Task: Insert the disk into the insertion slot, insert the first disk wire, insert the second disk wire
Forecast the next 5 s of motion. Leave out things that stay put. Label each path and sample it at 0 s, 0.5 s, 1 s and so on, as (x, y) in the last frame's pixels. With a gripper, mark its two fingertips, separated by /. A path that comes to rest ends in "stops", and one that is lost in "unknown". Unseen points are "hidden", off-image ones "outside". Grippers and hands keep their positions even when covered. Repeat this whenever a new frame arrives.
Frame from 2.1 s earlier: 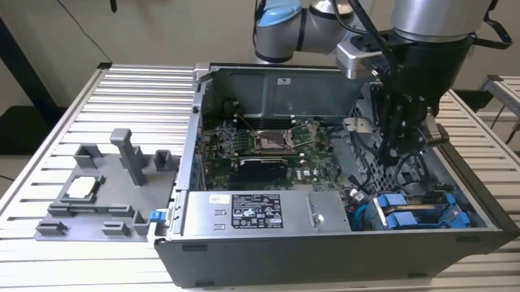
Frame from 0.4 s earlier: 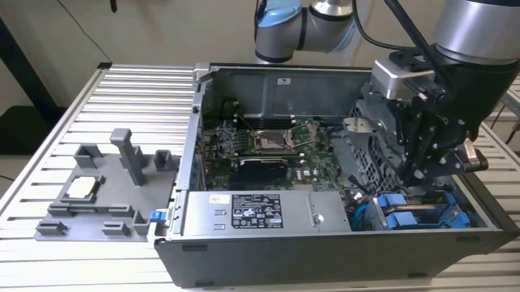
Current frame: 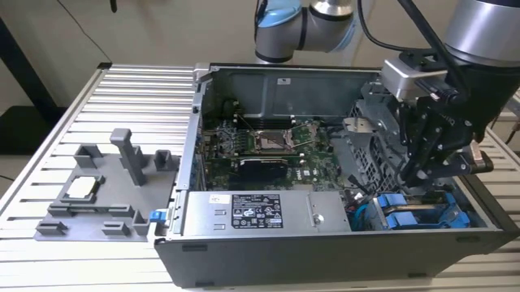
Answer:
gripper: (410, 179)/(413, 183) (413, 179)/(415, 182) (416, 177)/(419, 180) (415, 176)/(418, 180) (414, 176)/(417, 179) (413, 174)/(415, 177) (415, 178)/(417, 181) (416, 182)/(418, 186) (417, 185)/(419, 188) stops

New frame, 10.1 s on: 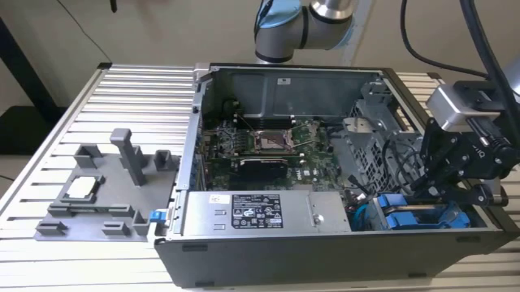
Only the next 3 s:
gripper: (420, 190)/(422, 194) (419, 190)/(421, 194) (418, 192)/(420, 196) (418, 193)/(420, 197) (416, 191)/(421, 199) (422, 183)/(427, 192) (430, 173)/(435, 182)

